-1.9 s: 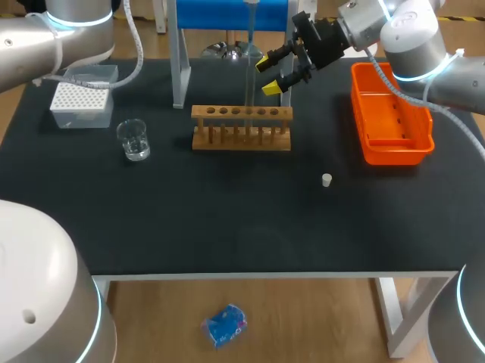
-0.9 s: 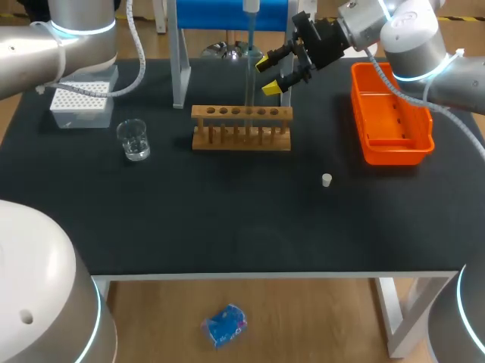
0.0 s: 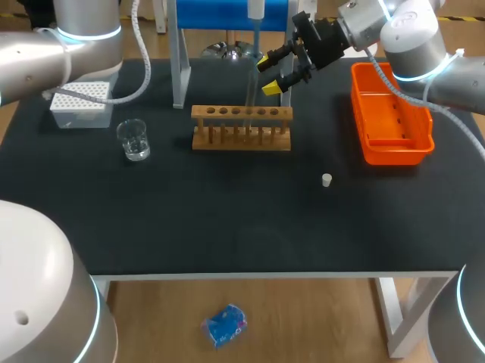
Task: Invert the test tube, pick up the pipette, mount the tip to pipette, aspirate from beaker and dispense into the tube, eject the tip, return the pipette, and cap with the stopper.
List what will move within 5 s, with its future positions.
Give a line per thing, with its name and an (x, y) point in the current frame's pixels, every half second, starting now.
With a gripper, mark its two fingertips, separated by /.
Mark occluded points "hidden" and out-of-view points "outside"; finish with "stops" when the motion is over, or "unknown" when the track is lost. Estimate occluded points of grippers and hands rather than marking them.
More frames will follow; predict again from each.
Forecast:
white and blue pipette with tip: (256, 16) (255, 15) (249, 14) (246, 15) (249, 16) (249, 16) (249, 17) (249, 19) stops

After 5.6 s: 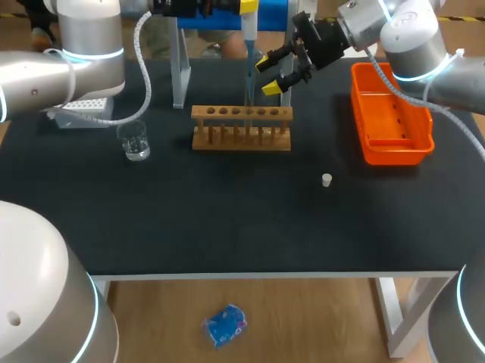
robot's right gripper: (261, 92)/(255, 71) (261, 92)/(255, 71) (262, 90)/(256, 70) (288, 64)/(282, 40) (303, 25)/(298, 3) outside outside outside outside outside outside

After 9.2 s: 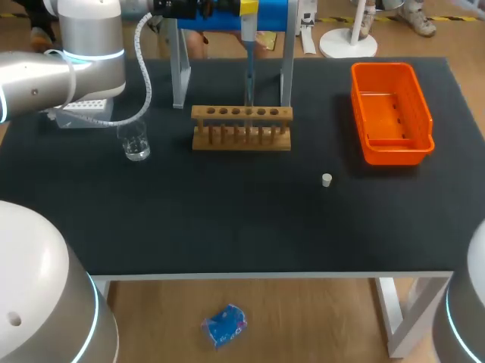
robot's left gripper: outside/(258, 3) outside/(258, 3) outside/(258, 3) outside/(258, 3) outside/(258, 3) outside/(258, 3) outside/(258, 3) outside/(258, 3) outside/(258, 2) outside outside
robot's right gripper: outside (325, 6)/outside (323, 47)/(314, 21) (315, 51)/(309, 25) (297, 81)/(295, 54) (284, 88)/(282, 63) (272, 96)/(268, 73) stops

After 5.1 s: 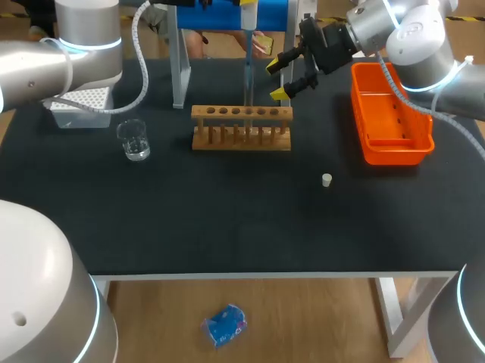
white and blue pipette with tip: (249, 18) (249, 16) (251, 13) (252, 10) (253, 7) (256, 6) (261, 8) (271, 16) (272, 28) (273, 34) (275, 57)
robot's left gripper: outside outside outside outside outside outside outside outside outside/(287, 6) (286, 3)/(287, 12) (286, 38)/(287, 47)
robot's right gripper: (270, 97)/(266, 74) (270, 97)/(266, 74) (270, 97)/(266, 74) (270, 97)/(266, 74) (270, 97)/(266, 74) (270, 97)/(266, 74) (274, 94)/(267, 68) (285, 107)/(278, 80) (293, 126)/(287, 95) (292, 128)/(285, 98) (292, 132)/(283, 104)

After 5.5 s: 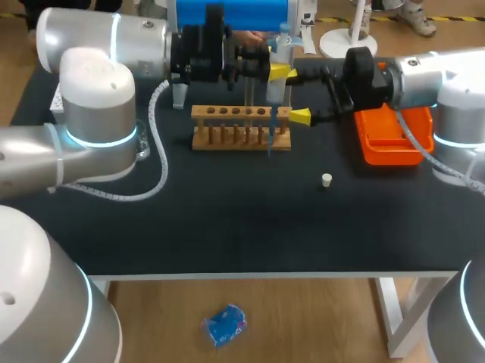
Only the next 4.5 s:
white and blue pipette with tip: (278, 79) (279, 85) (279, 85) (279, 86) (278, 87) (279, 88) (291, 86) (332, 71) (378, 55) (414, 50)
robot's left gripper: (289, 58)/(290, 66) (288, 64)/(289, 72) (289, 66)/(290, 74) (287, 66)/(289, 74) (287, 66)/(288, 74) (289, 68)/(291, 76) (272, 46)/(282, 73) (260, 39)/(275, 65) (278, 30)/(294, 54) (294, 22)/(310, 44)
robot's right gripper: (286, 114)/(276, 84) (278, 105)/(270, 76) (269, 103)/(261, 77) (268, 97)/(263, 83) (266, 95)/(264, 87) (268, 96)/(265, 88) (277, 95)/(275, 87) (320, 78)/(318, 70) (369, 60)/(368, 52) (402, 57)/(401, 50)

